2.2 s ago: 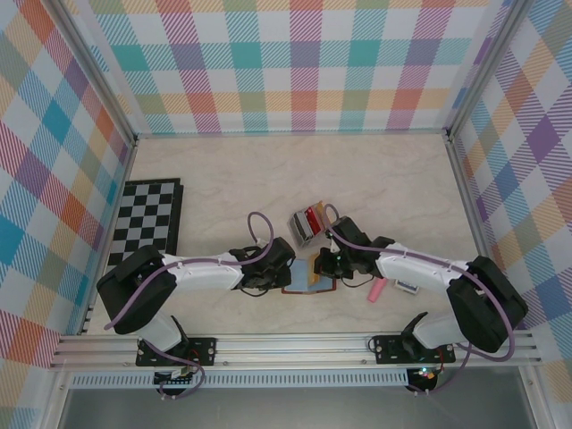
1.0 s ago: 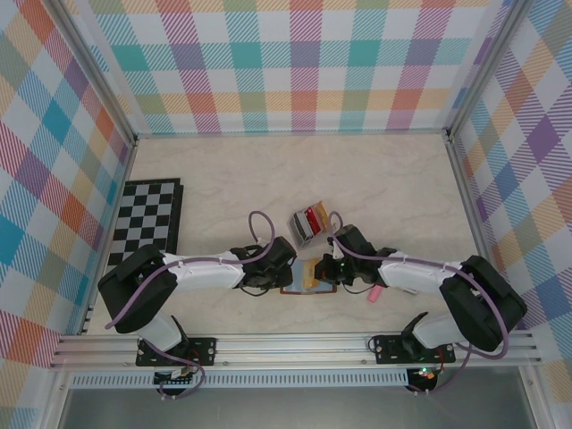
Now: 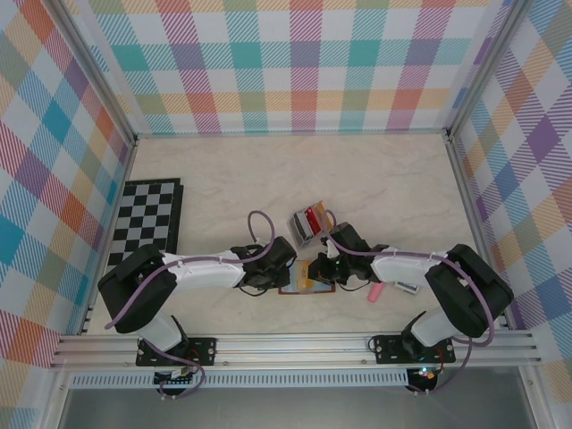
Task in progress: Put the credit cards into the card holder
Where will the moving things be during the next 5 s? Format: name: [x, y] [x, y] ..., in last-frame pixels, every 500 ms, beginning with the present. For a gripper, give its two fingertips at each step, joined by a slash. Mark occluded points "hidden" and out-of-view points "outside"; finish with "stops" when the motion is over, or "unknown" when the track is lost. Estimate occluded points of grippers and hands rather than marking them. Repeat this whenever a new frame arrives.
gold credit card: [305, 274] [305, 275] [303, 275] [297, 274] [296, 274] stops
robot's left gripper: [277, 278]/[283, 277] [277, 278]/[281, 277] [277, 278]/[281, 278] [277, 278]/[282, 277] [276, 278]/[283, 277] [276, 278]/[281, 277] [273, 276]/[279, 275] [264, 268]/[273, 267] [263, 251]/[277, 246] [278, 231]/[290, 223] [285, 232]/[296, 224]
robot's right gripper: [307, 277]/[308, 277] [310, 277]/[317, 279] [311, 278]/[314, 279] [303, 277]/[306, 277] [299, 275]/[303, 276] [306, 269]/[311, 269] [298, 274]/[302, 274] [300, 263]/[308, 264] [316, 235]/[328, 235] [313, 220]/[323, 219] [311, 219]/[320, 218]

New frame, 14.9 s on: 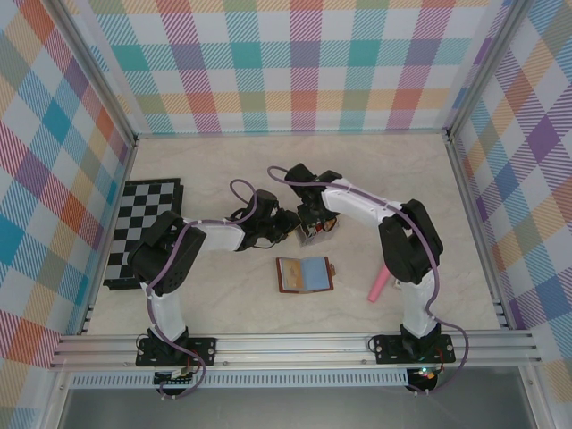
red credit card: [318, 223] [319, 222] [319, 220] [320, 219] [320, 217] [320, 214] [319, 209] [309, 208] [314, 215] [320, 209] [323, 215]
robot's left gripper: [295, 227]/[298, 223] [295, 227]/[299, 223] [295, 227]/[299, 223] [295, 226]/[299, 223] [295, 227]/[299, 223] [295, 227]/[299, 223] [295, 227]/[299, 223] [295, 227]/[299, 223] [295, 227]/[299, 223] [293, 227]/[298, 223] [280, 227]/[291, 217]
robot's right gripper: [315, 220]/[324, 216] [310, 221]/[319, 218] [305, 220]/[316, 219] [306, 219]/[315, 219] [307, 217]/[314, 217] [310, 215]/[313, 215] [319, 207]/[319, 207] [312, 202]/[312, 202] [315, 211]/[315, 211] [322, 208]/[322, 208] [331, 214]/[331, 214]

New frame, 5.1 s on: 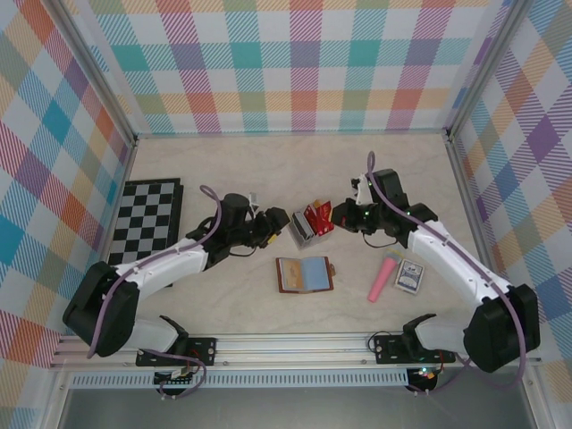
red credit card: [324, 217] [316, 219] [311, 222] [307, 232] [299, 265] [299, 270] [302, 272] [307, 273] [313, 273] stops
robot's left gripper: [280, 231]/[290, 220] [298, 233]/[305, 223] [305, 225]/[307, 220] [299, 225]/[299, 225] [295, 261]/[295, 261] [294, 267]/[294, 267] [297, 267]/[297, 267] [301, 269]/[301, 269] [306, 270]/[311, 268] stops
robot's right gripper: [330, 218]/[330, 218] [322, 219]/[322, 219] [318, 222]/[318, 223] [320, 232]/[325, 235] [315, 265]/[324, 267] [326, 265]/[334, 266] [328, 269]/[332, 269] stops

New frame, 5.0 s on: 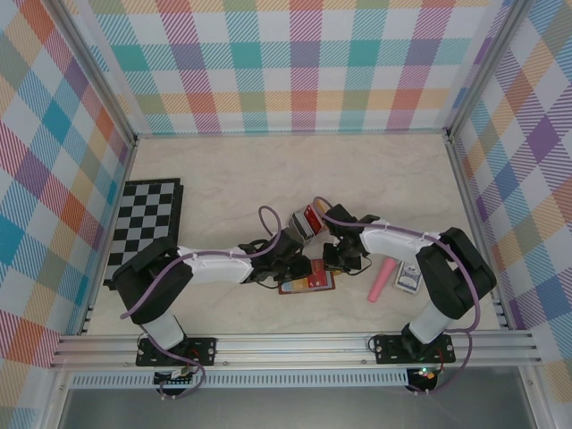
black credit card: [300, 227] [300, 227] [300, 227] [301, 227] [302, 227] [302, 225] [302, 224] [304, 224] [316, 233] [327, 242] [332, 256]
clear plastic box of cards: [309, 223] [309, 223] [309, 224] [311, 225] [313, 225] [315, 223] [317, 222] [319, 221] stops
robot's left gripper: [302, 272]/[308, 271] [289, 274]/[296, 273] [260, 252]/[272, 245] [254, 251]/[267, 240] [253, 251]/[267, 241] [254, 252]/[268, 241] [255, 252]/[269, 241] [255, 252]/[269, 242] [257, 252]/[271, 241] [271, 249]/[285, 240] [272, 265]/[288, 257]
robot's right gripper: [329, 268]/[334, 269] [331, 267]/[340, 267] [310, 227]/[324, 226] [296, 227]/[308, 221] [300, 225]/[311, 218] [305, 221]/[312, 217] [307, 218]/[311, 216] [308, 215]/[308, 214] [313, 215]/[313, 215] [332, 236]/[332, 236] [338, 260]/[338, 260]

